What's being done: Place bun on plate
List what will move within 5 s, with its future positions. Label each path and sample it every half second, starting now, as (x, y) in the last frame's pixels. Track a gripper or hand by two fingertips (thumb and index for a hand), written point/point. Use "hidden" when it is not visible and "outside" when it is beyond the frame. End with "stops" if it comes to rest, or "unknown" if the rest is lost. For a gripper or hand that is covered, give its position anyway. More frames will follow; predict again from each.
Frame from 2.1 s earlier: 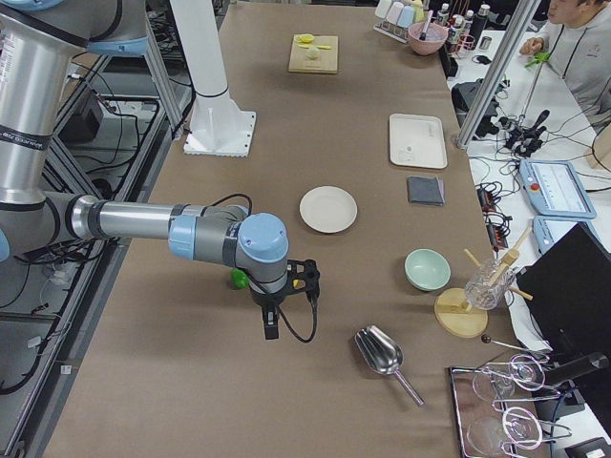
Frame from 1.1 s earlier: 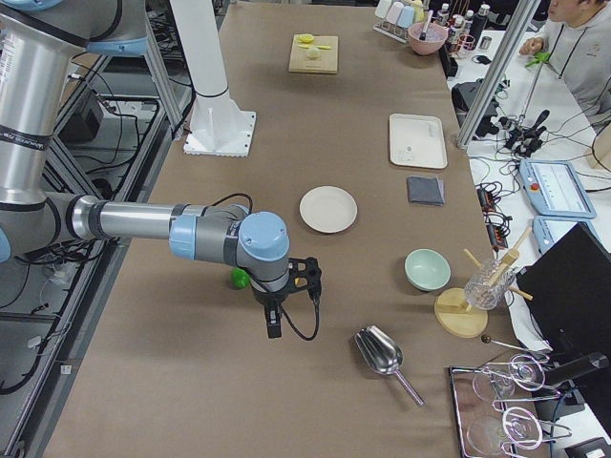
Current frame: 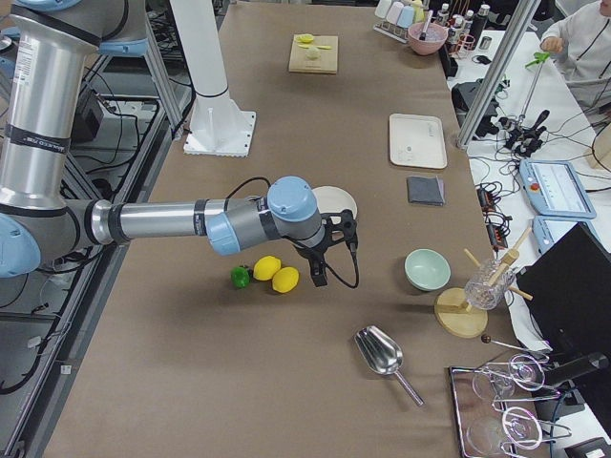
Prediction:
round cream plate: (328, 209) (328, 209) (328, 209) (328, 209) (324, 207) (324, 189) (327, 161) (330, 133) (326, 127) stops
robot's right gripper: (319, 247)/(324, 280) (327, 228)/(328, 256) (321, 221)/(319, 245) (314, 219)/(311, 238) (314, 224)/(311, 237) (313, 224)/(313, 225) (324, 192)/(323, 193) (323, 151)/(322, 152) (315, 137)/(315, 138) (317, 132)/(313, 141) (329, 120)/(322, 138)

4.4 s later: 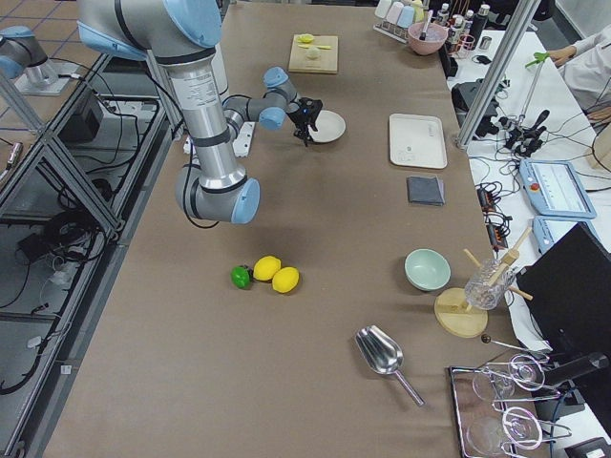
small pale bun: (313, 53) (313, 53) (313, 53) (313, 53) (313, 53) (313, 53) (313, 53) (313, 53) (319, 61) (330, 74) (328, 94)
hand on the right: (593, 112)/(587, 117) (594, 111)/(589, 117) (595, 111)/(590, 117) (596, 110)/(591, 116) (599, 107)/(594, 112) (601, 104)/(596, 109) (598, 107)/(593, 112) (595, 110)/(590, 116) (594, 111)/(588, 117) (595, 110)/(589, 116) (597, 108)/(592, 113)
robot's left gripper: outside outside (341, 9)/(338, 15) (332, 26)/(330, 33) (325, 41)/(324, 49) (317, 43)/(315, 52) (314, 48)/(313, 56) (313, 53)/(312, 57) (314, 55)/(314, 57) (330, 75)/(329, 76) (329, 106)/(329, 107)
robot's right gripper: (316, 134)/(313, 141) (325, 120)/(317, 138) (343, 128)/(337, 148) (351, 153)/(351, 176) (344, 189)/(348, 216) (337, 201)/(342, 229) (337, 203)/(341, 231) (337, 204)/(341, 232) (337, 205)/(341, 233) (334, 208)/(337, 237) (332, 212)/(334, 241)

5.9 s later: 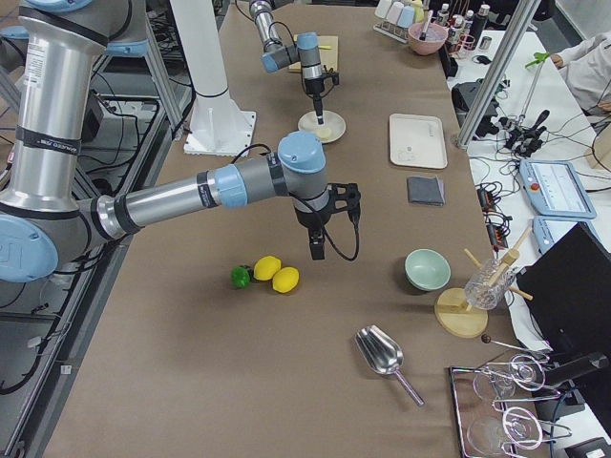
hand on the right: (602, 104)/(599, 109) (598, 108)/(593, 113) (594, 112)/(588, 117) (596, 110)/(591, 115) (601, 106)/(596, 111) (603, 104)/(600, 109) (603, 104)/(600, 109) outside outside outside outside
robot's left gripper: (321, 121)/(321, 125) (326, 105)/(327, 112) (339, 62)/(338, 74) (353, 17)/(349, 30) outside/(343, 0) outside stops
robot's right gripper: (319, 227)/(321, 257) (319, 228)/(320, 258) (319, 230)/(320, 260) (318, 232)/(319, 262) (310, 239)/(310, 270) (306, 246)/(306, 276) (300, 258)/(298, 289) (296, 272)/(291, 304) (294, 288)/(286, 321) stops

